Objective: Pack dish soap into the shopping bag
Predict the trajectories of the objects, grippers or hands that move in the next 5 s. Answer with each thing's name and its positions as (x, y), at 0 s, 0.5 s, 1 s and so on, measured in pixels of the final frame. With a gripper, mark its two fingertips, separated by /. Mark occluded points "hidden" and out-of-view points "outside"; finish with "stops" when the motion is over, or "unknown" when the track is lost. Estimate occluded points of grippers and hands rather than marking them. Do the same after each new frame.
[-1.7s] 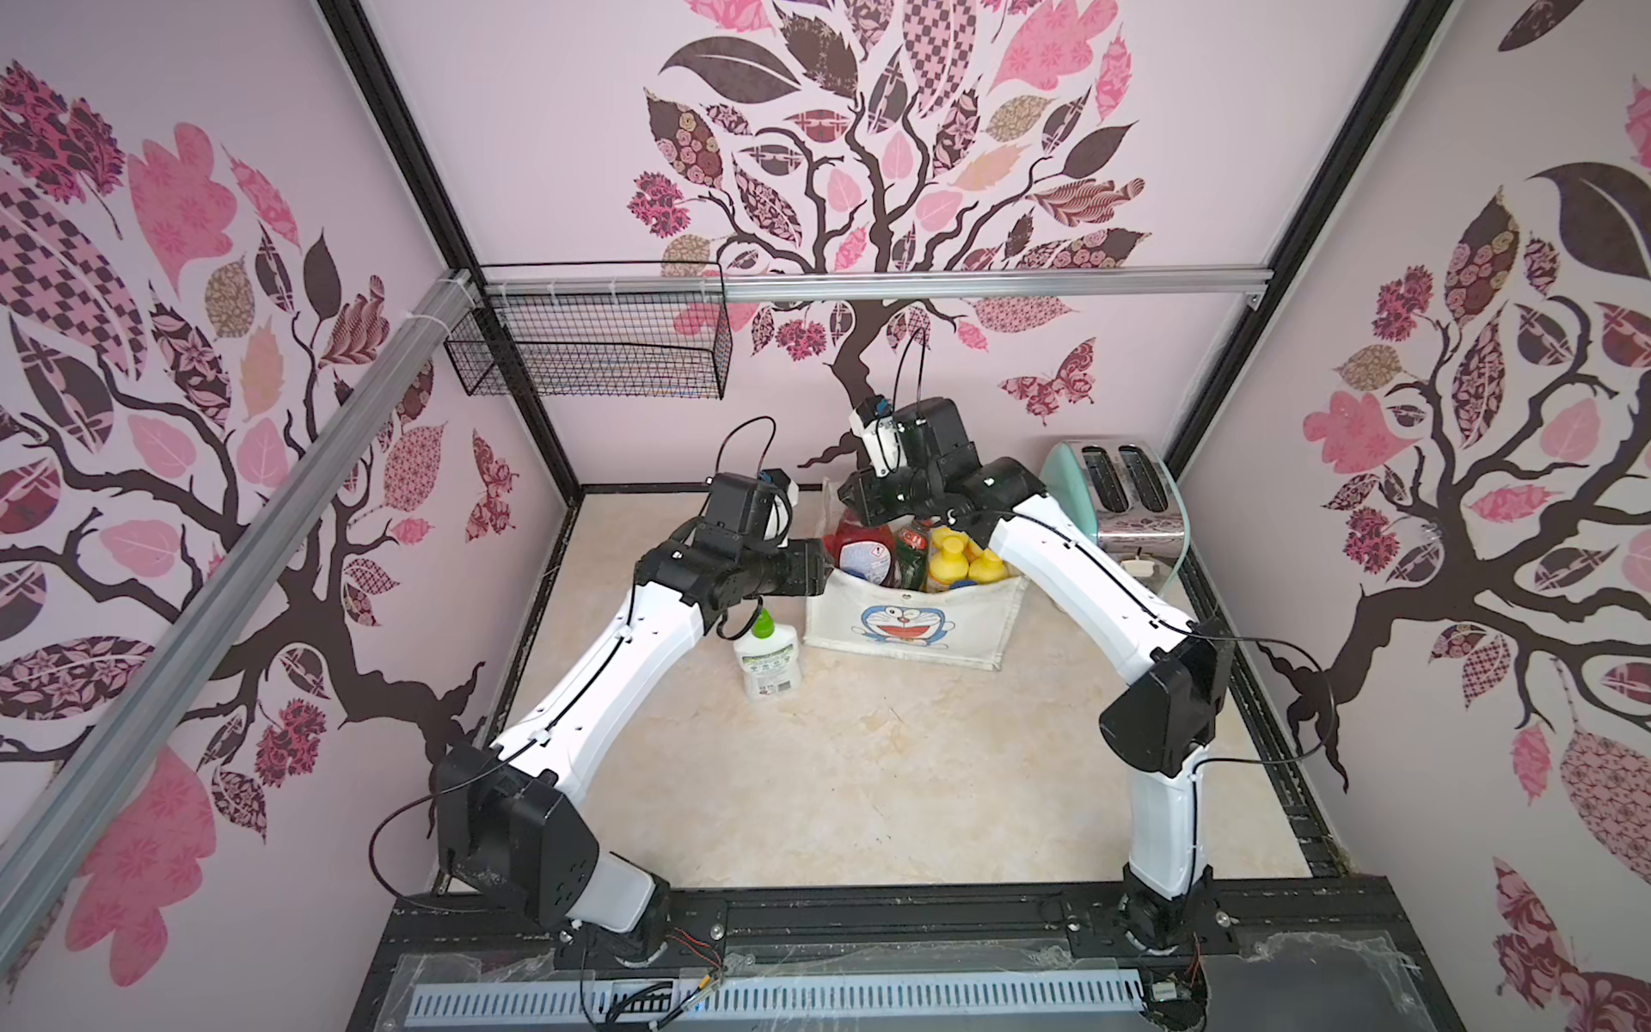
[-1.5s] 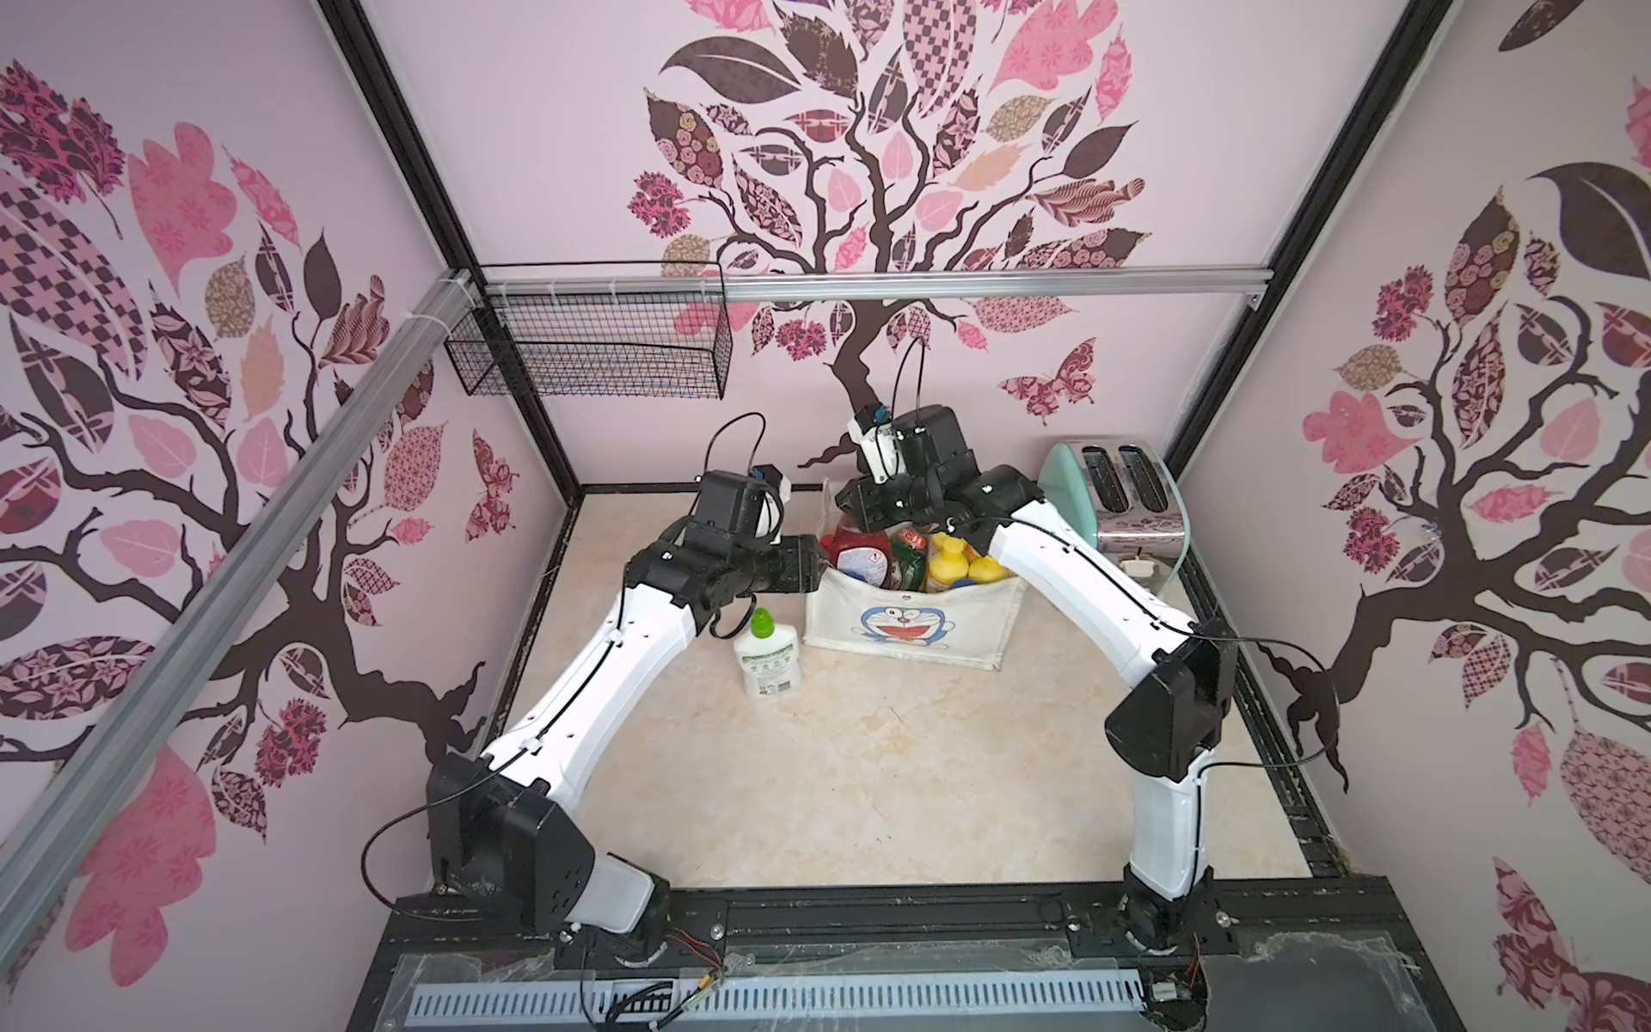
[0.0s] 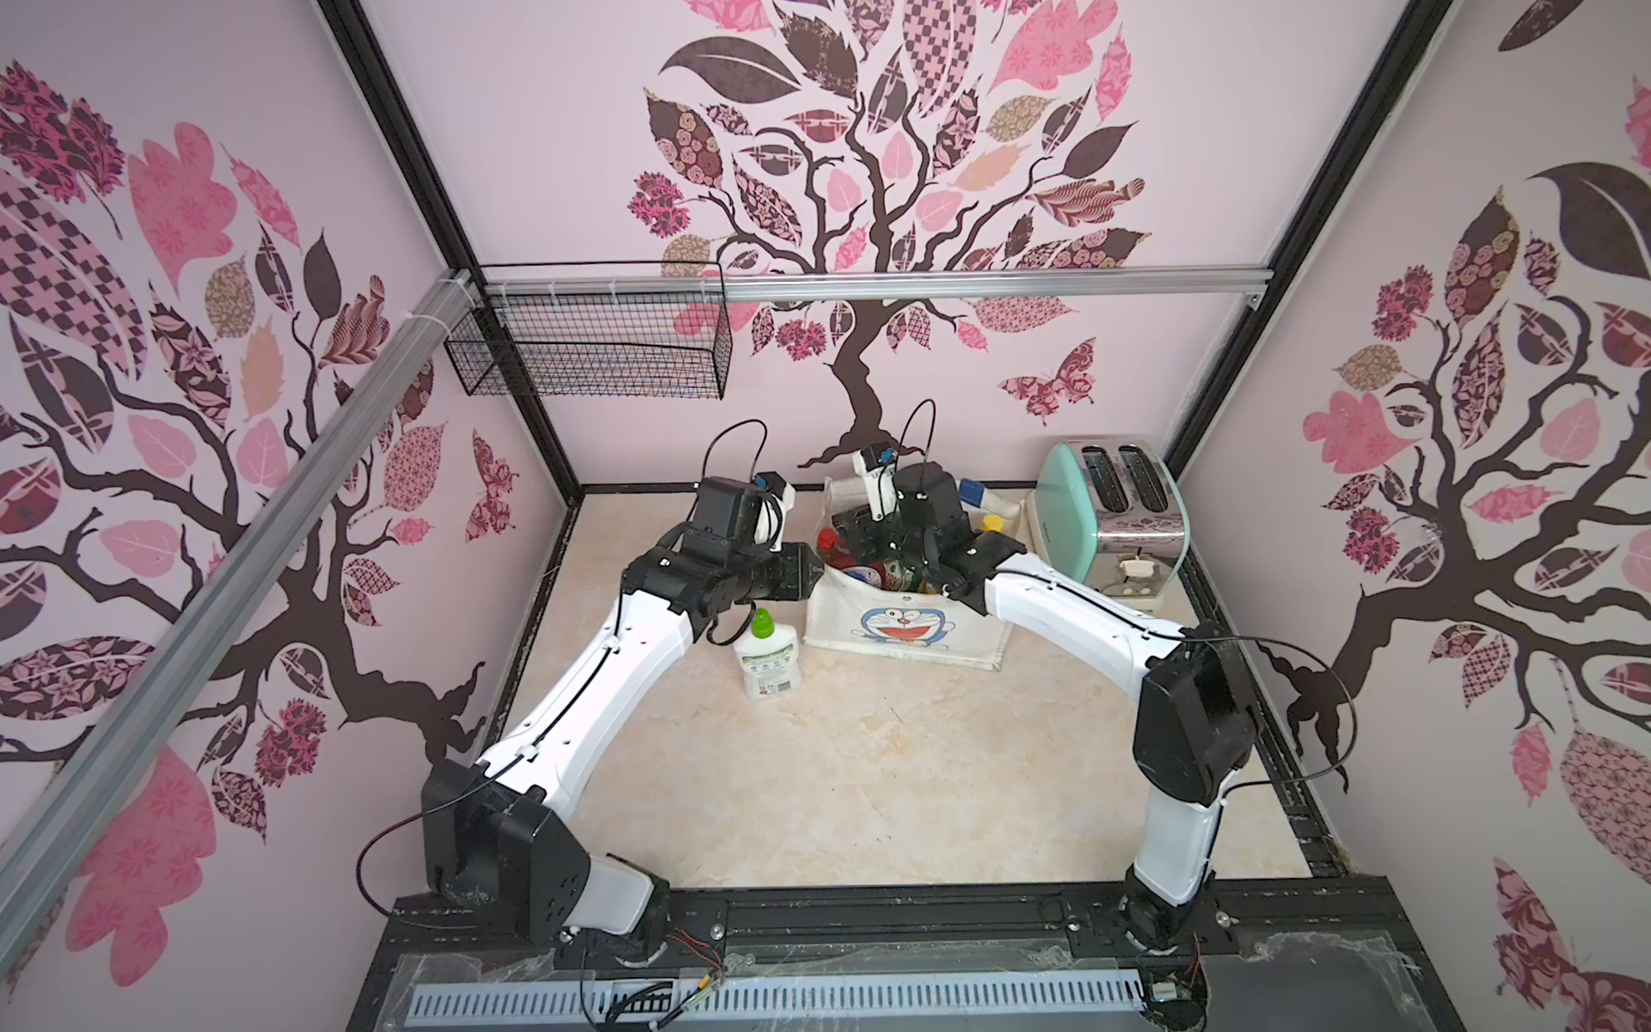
robot's left gripper: (796, 568)/(822, 568) (798, 568)/(821, 568) (798, 569)/(820, 569) (798, 570)/(821, 570) (796, 537)/(831, 540) (868, 482)/(908, 496) (872, 505)/(906, 516) (876, 510)/(911, 524) (879, 526)/(905, 537) (875, 525)/(894, 532) (855, 528)/(875, 535)
robot's right gripper: (832, 519)/(850, 513) (836, 528)/(854, 522) (834, 521)/(867, 508) (835, 502)/(875, 486) (891, 482)/(937, 469) (1014, 477)/(1059, 474) (1039, 504)/(1084, 503) (1033, 512)/(1080, 510) (1027, 520)/(1073, 519) stops

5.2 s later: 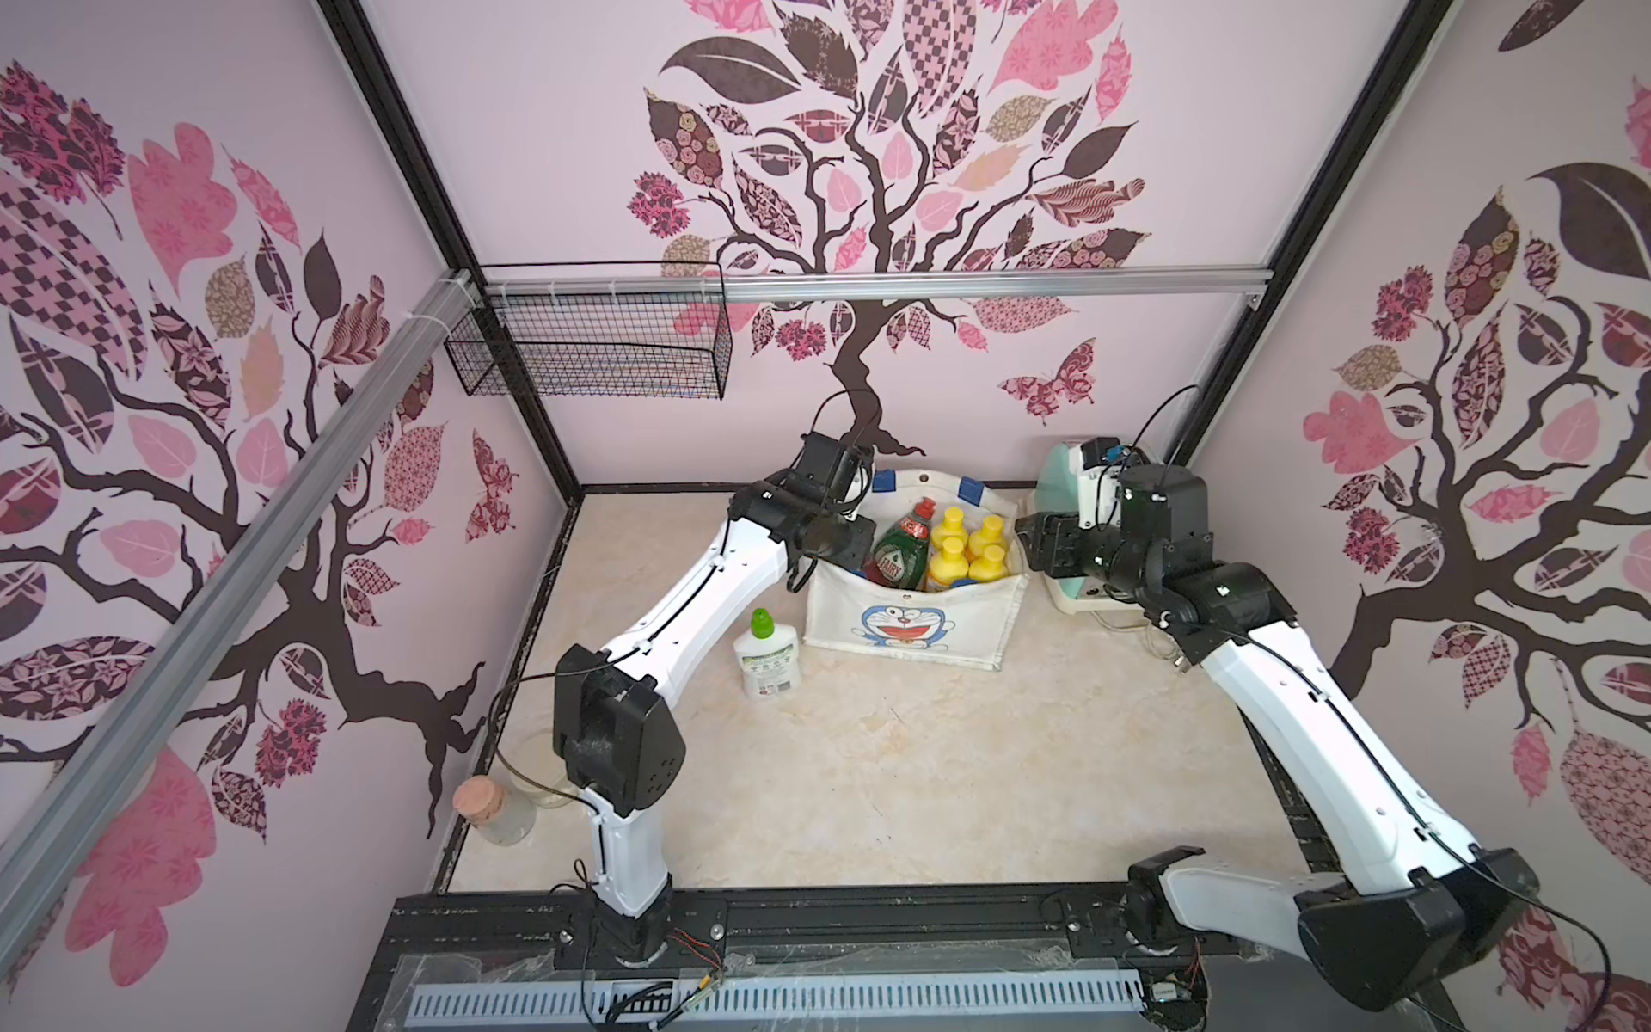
robot's left gripper: (839, 535)/(860, 541) (824, 546)/(845, 552) (821, 520)/(853, 529) (861, 479)/(897, 492) (880, 517)/(913, 532) (878, 514)/(911, 529) (886, 522)/(903, 529) (878, 515)/(896, 522) (889, 488)/(916, 500) (918, 496)/(942, 509) (912, 505)/(937, 520)

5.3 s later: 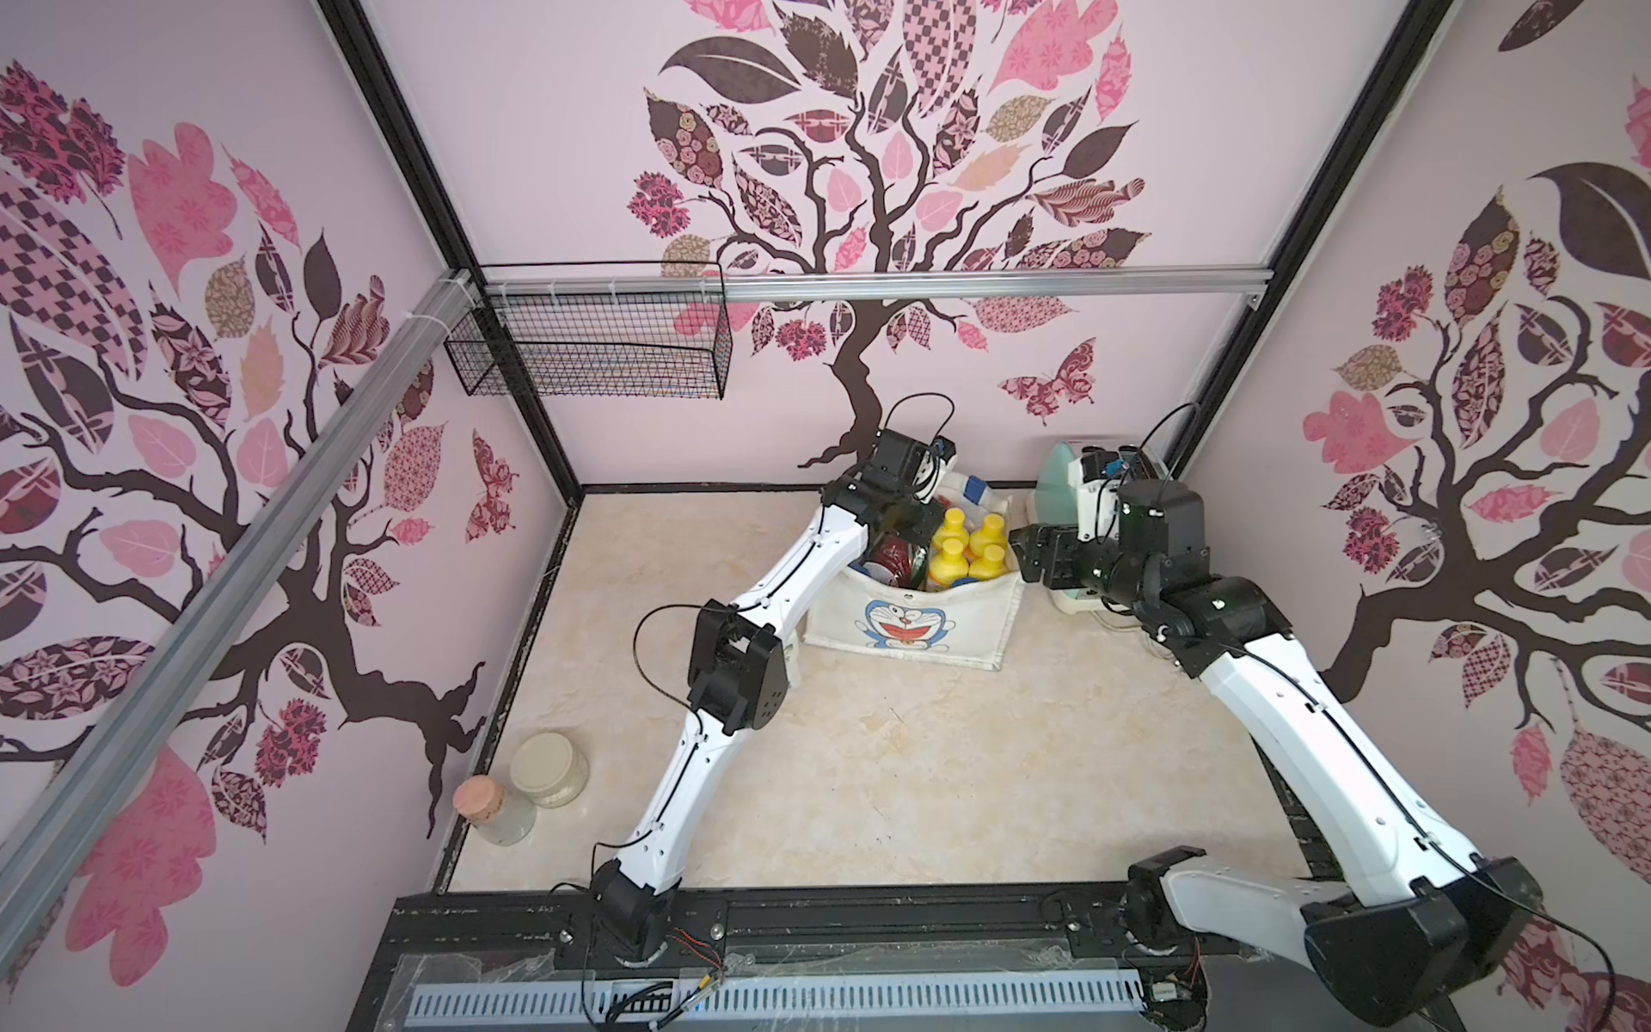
robot's left gripper: (921, 507)/(931, 513) (917, 513)/(919, 514) (885, 478)/(888, 479) (906, 520)/(929, 536) (906, 515)/(930, 534) (916, 522)/(918, 523) (899, 516)/(901, 517) (863, 486)/(869, 488) (715, 488)/(742, 485) (666, 533)/(715, 524) (650, 548)/(714, 534)
robot's right gripper: (1010, 536)/(1062, 534) (1008, 541)/(1059, 539) (1005, 537)/(1055, 535) (1010, 536)/(1062, 534) (1011, 539)/(1065, 538) (1013, 538)/(1067, 538) (1012, 540)/(1066, 538) (999, 550)/(1049, 547) (875, 599)/(913, 564) (799, 633)/(834, 594) (754, 633)/(787, 591)

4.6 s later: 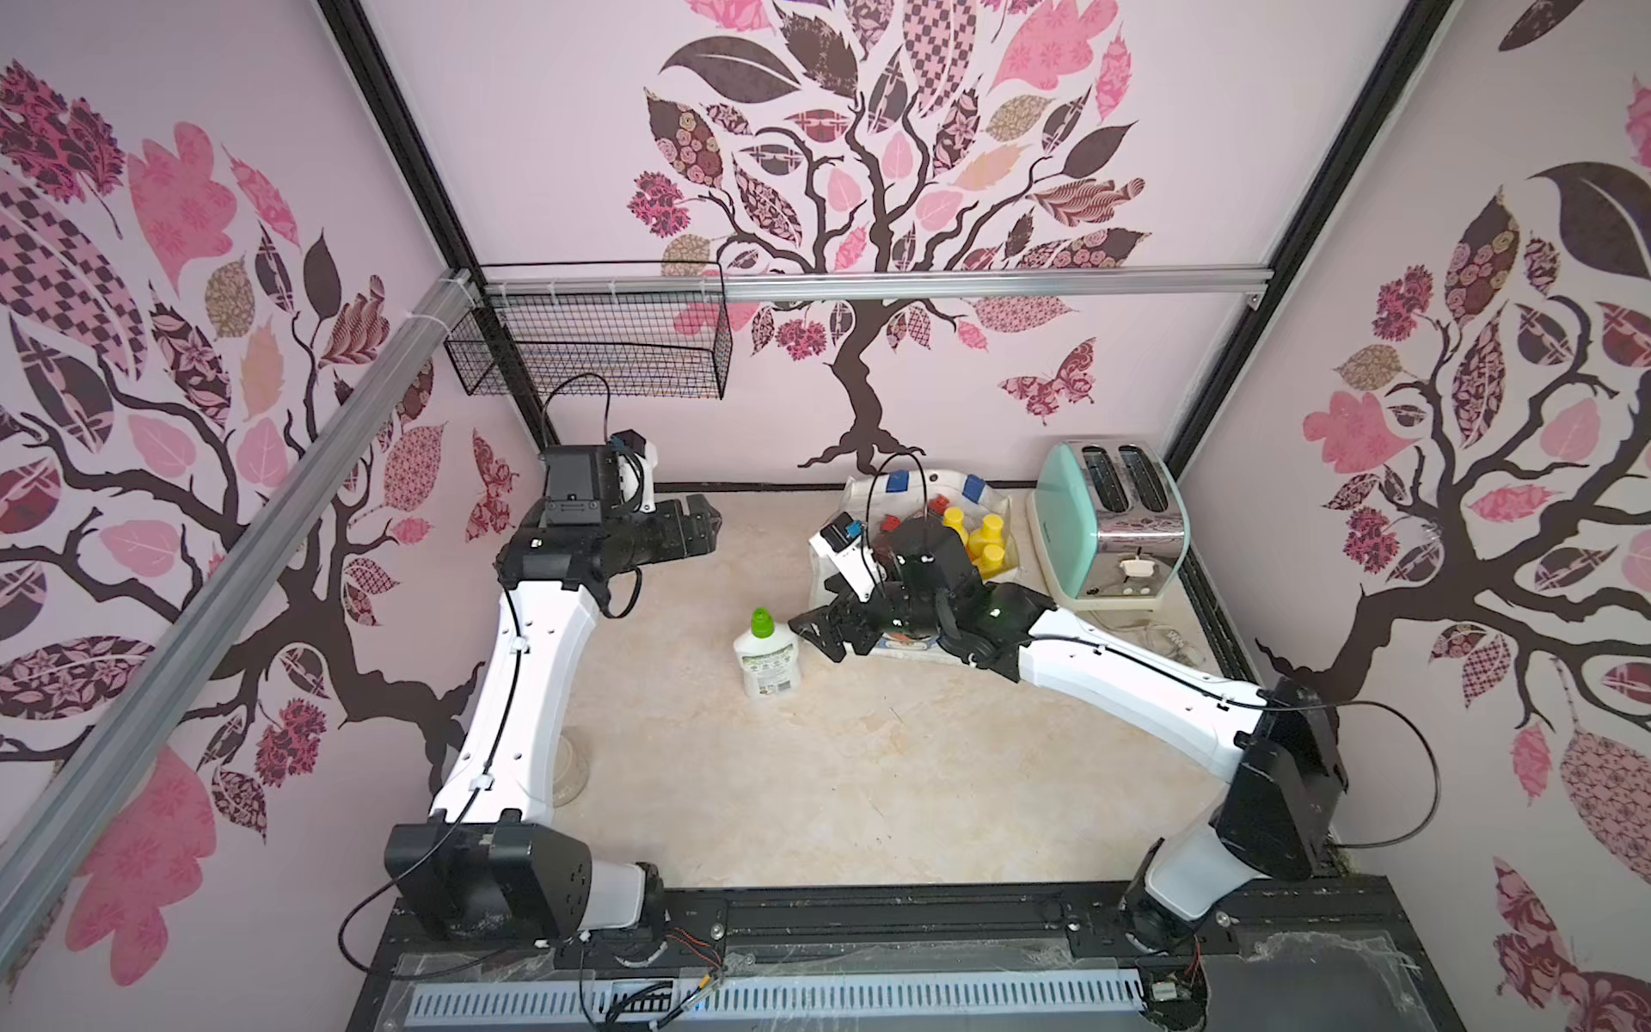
white soap bottle with green cap: (766, 658) (766, 658) (766, 658) (766, 658) (783, 625) (812, 571) (841, 516) (896, 545) (902, 572) (905, 601) (908, 612)
robot's left gripper: (655, 530)/(718, 519) (646, 552)/(710, 536) (642, 554)/(707, 538) (641, 555)/(705, 538) (638, 555)/(703, 539) (634, 551)/(700, 534) (649, 535)/(714, 522) (684, 532)/(747, 523) (695, 532)/(756, 523) stops
robot's right gripper: (790, 626)/(825, 588) (748, 637)/(781, 595) (738, 628)/(765, 595) (733, 627)/(750, 605) (747, 616)/(751, 611) (764, 549)/(770, 543) (815, 426)/(824, 422) (870, 471)/(878, 468) (877, 503)/(884, 501) (896, 547)/(903, 545) (895, 550)/(902, 548)

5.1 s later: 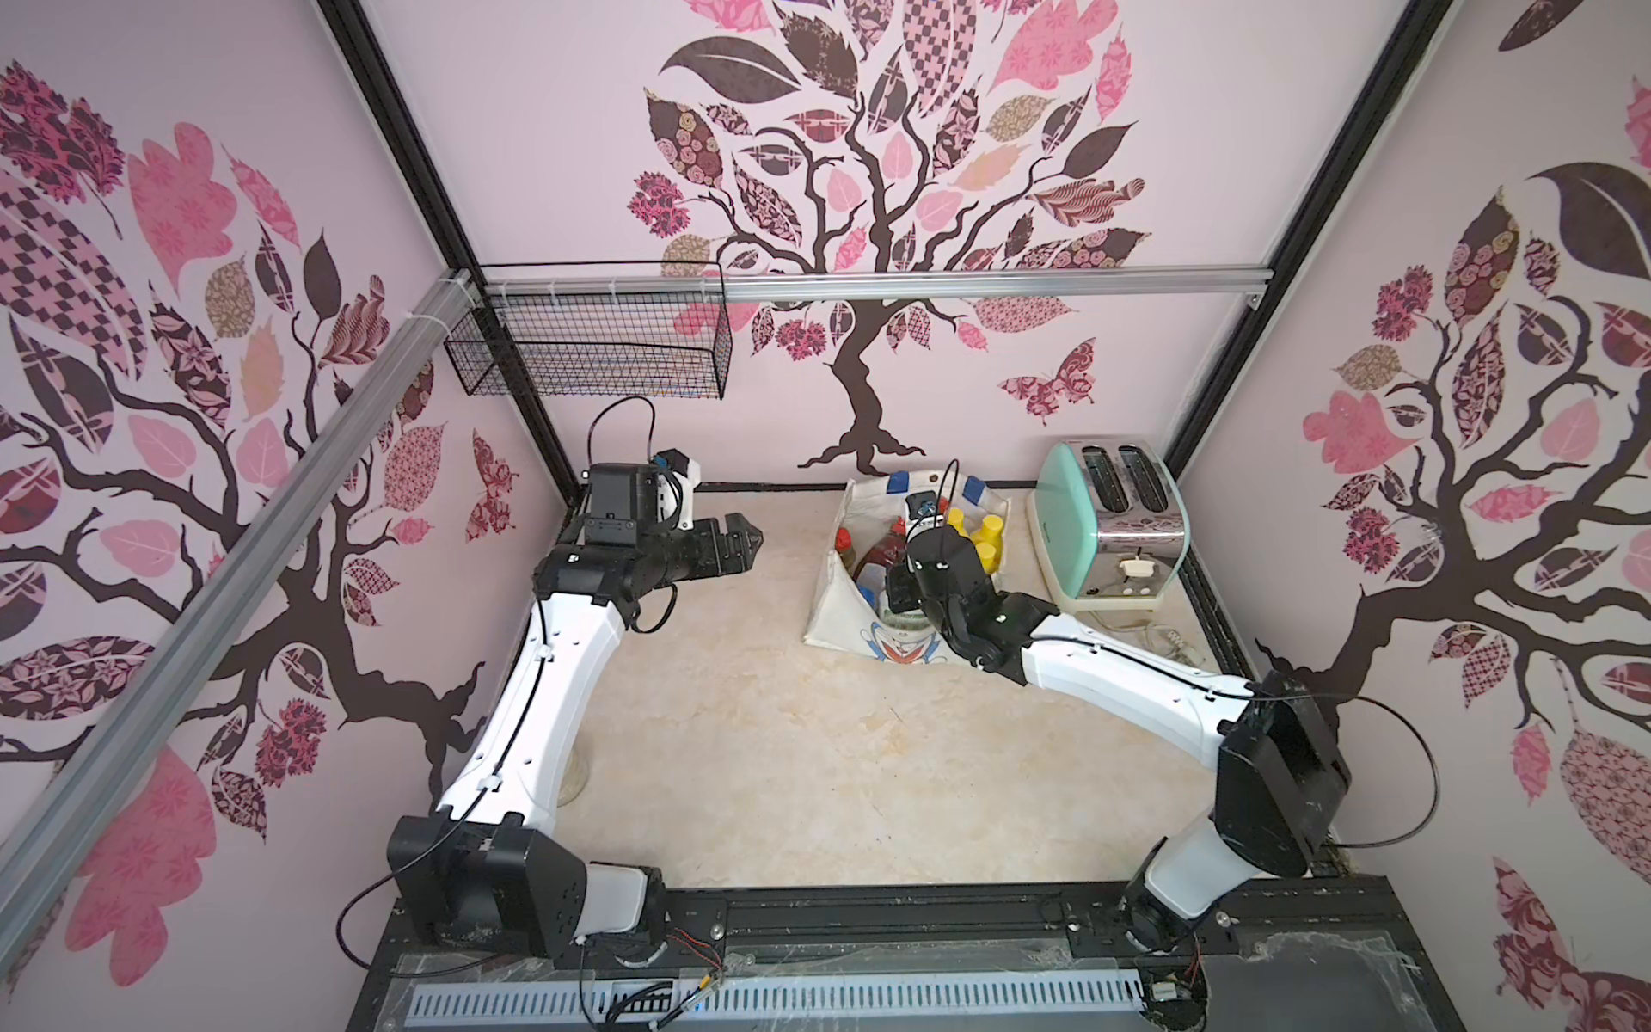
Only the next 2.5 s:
robot's left gripper: (701, 546)/(761, 537) (695, 548)/(756, 538) (672, 544)/(736, 531) (602, 607)/(667, 583) (615, 632)/(676, 618) (623, 628)/(684, 615)
robot's right gripper: (897, 555)/(904, 553) (882, 557)/(924, 547) (902, 525)/(963, 510) (1085, 580)/(1160, 591) (1060, 636)/(1125, 645) (1059, 615)/(1122, 623)

